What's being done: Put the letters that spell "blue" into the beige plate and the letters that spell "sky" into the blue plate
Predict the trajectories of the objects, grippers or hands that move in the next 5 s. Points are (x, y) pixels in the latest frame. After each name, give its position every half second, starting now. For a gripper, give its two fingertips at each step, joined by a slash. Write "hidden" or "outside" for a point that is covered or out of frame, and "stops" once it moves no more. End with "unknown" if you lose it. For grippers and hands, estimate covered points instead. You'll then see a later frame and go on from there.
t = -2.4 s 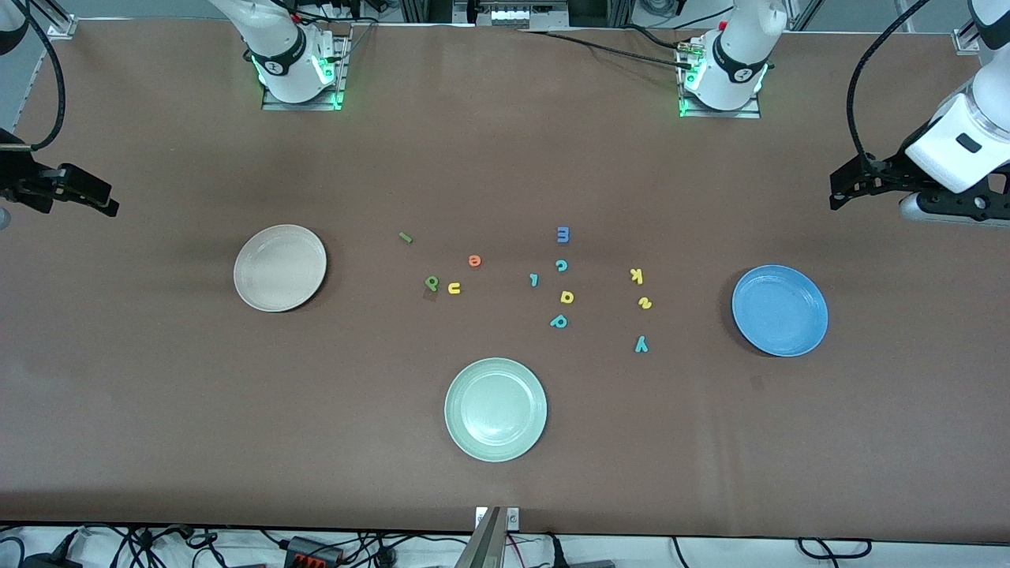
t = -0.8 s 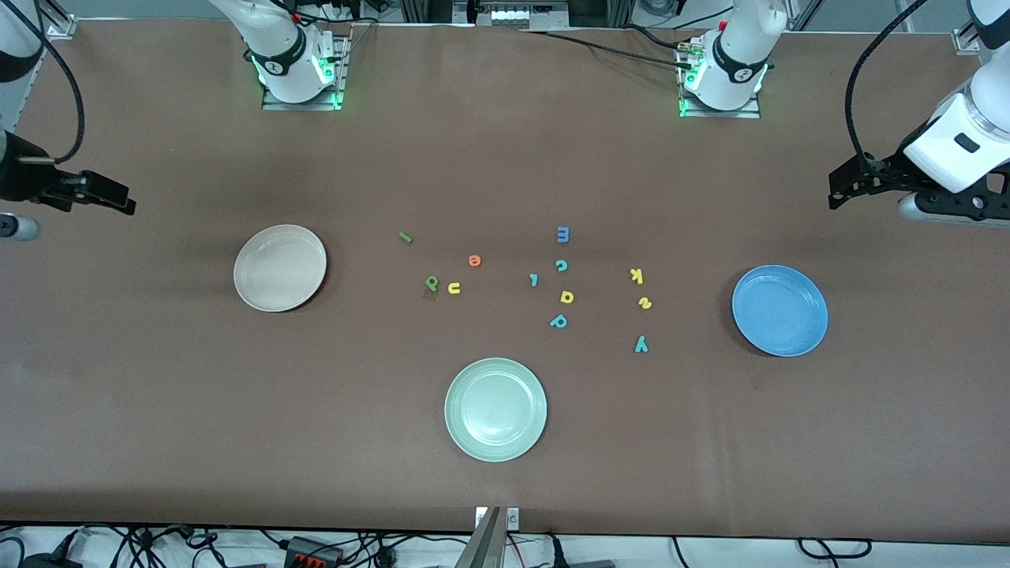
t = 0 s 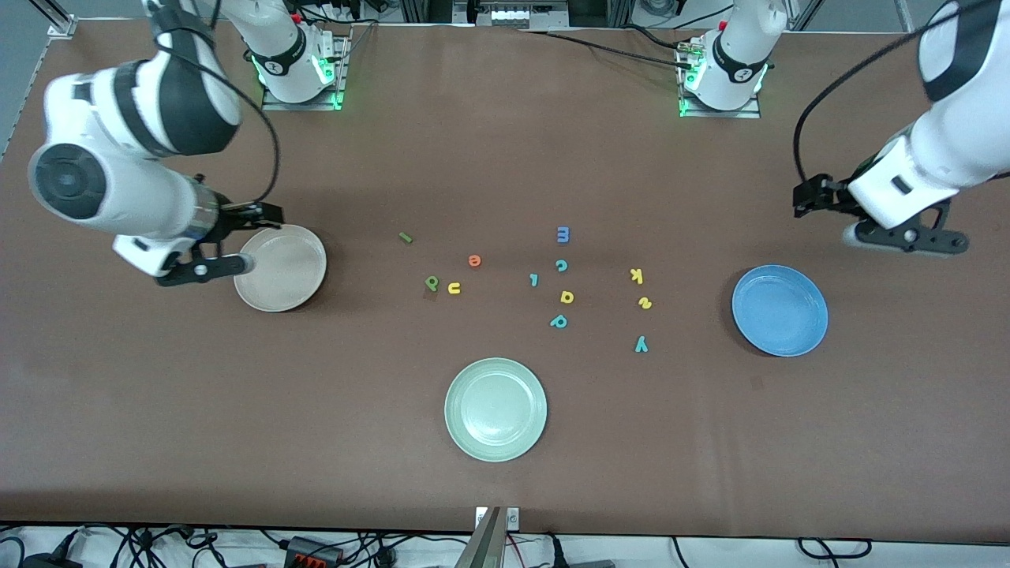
robot's left gripper: (796, 213)/(855, 221) (725, 253)/(776, 262) (651, 300)/(697, 305) (624, 332)/(666, 338) (621, 340)/(658, 346) (628, 344)/(648, 348) (632, 348)/(644, 350) (647, 351)/(660, 353) (735, 324)/(749, 326) (767, 313)/(779, 315) (730, 310)/(766, 317)
robot's right gripper: (229, 234)/(280, 224) (315, 230)/(358, 213) (365, 232)/(401, 211) (386, 243)/(412, 226) (391, 241)/(411, 227) (397, 239)/(406, 232) (396, 244)/(399, 242) (331, 267)/(335, 265) (290, 262)/(294, 261) (276, 268)/(300, 264) (318, 287)/(360, 272)

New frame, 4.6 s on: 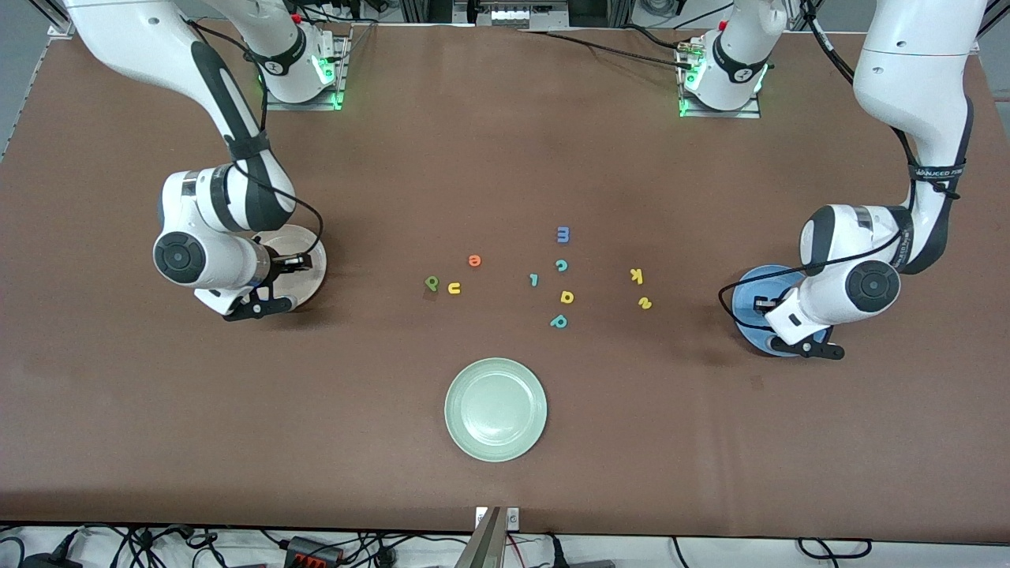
green letter b: (431, 282) (431, 282) hidden hidden hidden hidden hidden hidden hidden (267, 277) (268, 276)
yellow letter s: (644, 303) (644, 303) (644, 303) hidden hidden hidden hidden hidden (776, 292) hidden (776, 292)
robot's left gripper: (764, 312)/(777, 314) (714, 308)/(754, 316) (645, 297)/(686, 302) (623, 294)/(659, 298) (632, 301)/(656, 304) (637, 304)/(649, 305) (702, 314)/(715, 316) (774, 299)/(788, 302) (770, 288)/(792, 293) (713, 279)/(754, 291) (625, 263)/(667, 268)
robot's right gripper: (276, 273)/(305, 267) (334, 287)/(375, 270) (399, 290)/(435, 268) (412, 291)/(435, 275) (419, 289)/(438, 276) (421, 289)/(437, 277) (423, 288)/(433, 281) (380, 301)/(391, 295) (277, 289)/(289, 287) (257, 269)/(268, 267) (264, 288)/(301, 278)

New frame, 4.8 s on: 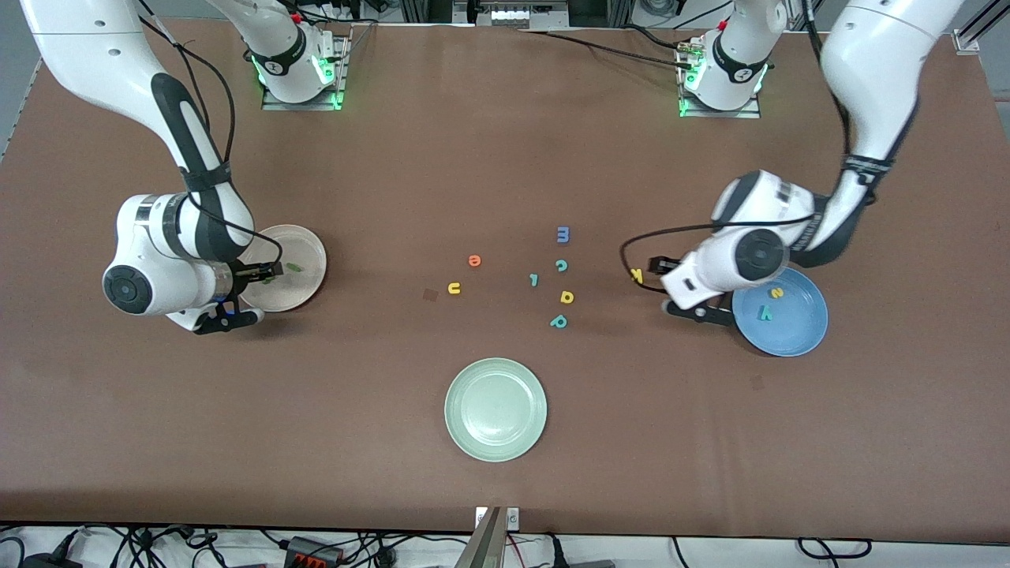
yellow letter k: (636, 275) hidden hidden hidden hidden (780, 317) stops
robot's left gripper: (660, 270)/(701, 279) (613, 266)/(653, 269) (625, 271)/(648, 272) (639, 274)/(649, 274) (741, 295)/(753, 298) (782, 308)/(794, 311) (772, 313)/(813, 324) (790, 305)/(840, 319) (844, 282)/(906, 294) (854, 277)/(919, 289) (836, 261)/(902, 270)
robot's right gripper: (252, 275)/(278, 270) (316, 299)/(356, 282) (376, 304)/(413, 284) (419, 301)/(440, 264) (437, 313)/(447, 274) (448, 309)/(453, 271) (449, 306)/(451, 273) (449, 304)/(451, 276) (451, 299)/(452, 283) (442, 294)/(443, 283) (378, 300)/(382, 289)

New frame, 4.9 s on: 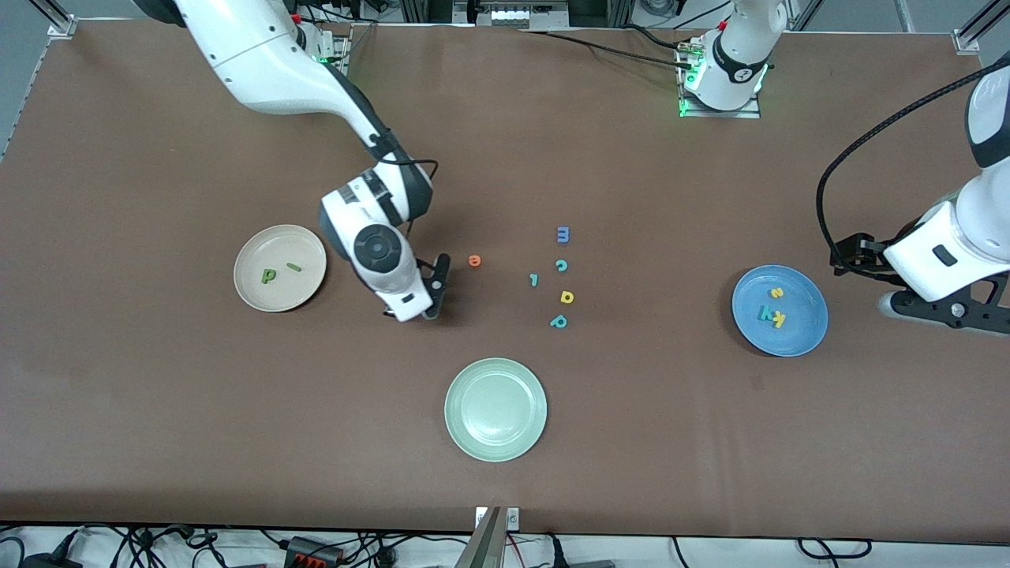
robot's left gripper: (838, 269)/(907, 280) (859, 256)/(923, 259) (854, 211)/(920, 214) (846, 214)/(911, 218) (845, 227)/(909, 231) (845, 223)/(910, 227) stops
robot's right gripper: (401, 298)/(404, 287) (311, 302)/(316, 291) (275, 267)/(281, 258) (278, 255)/(291, 233) (306, 271)/(335, 241) (365, 278)/(403, 259) (421, 267)/(461, 258) (453, 252)/(492, 247) (463, 258)/(491, 255) (465, 260)/(488, 257) (471, 260)/(482, 259)

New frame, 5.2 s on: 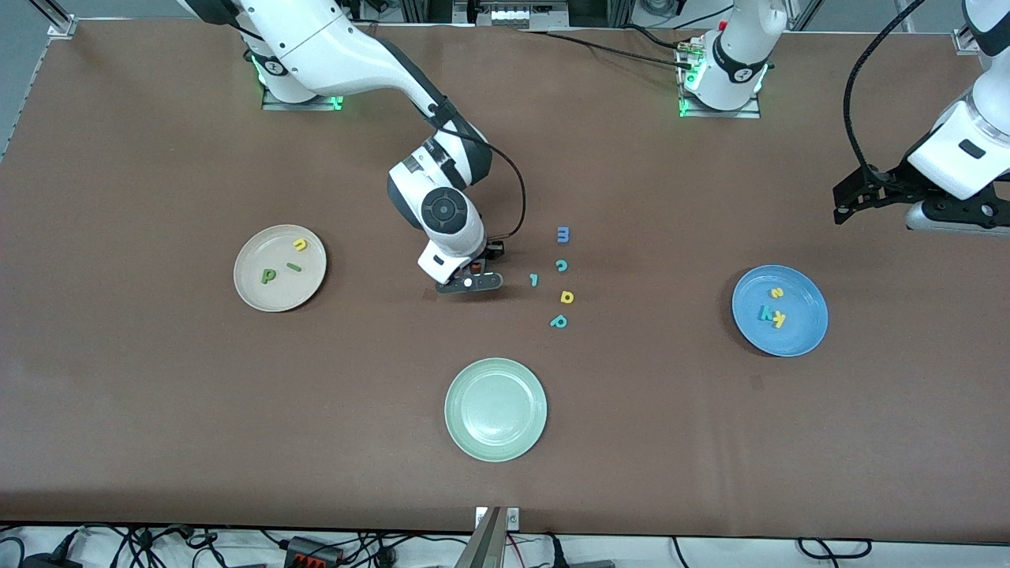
orange letter e: (473, 260) hidden hidden hidden hidden hidden (278, 252) stops
robot's right gripper: (471, 262)/(482, 261) (428, 281)/(440, 280) (329, 285)/(342, 285) (273, 266)/(286, 266) (267, 257)/(279, 256) (251, 252)/(280, 250) (194, 269)/(245, 271) (114, 283)/(173, 290) (19, 259)/(85, 270) (14, 231)/(81, 239) (38, 217)/(102, 223)

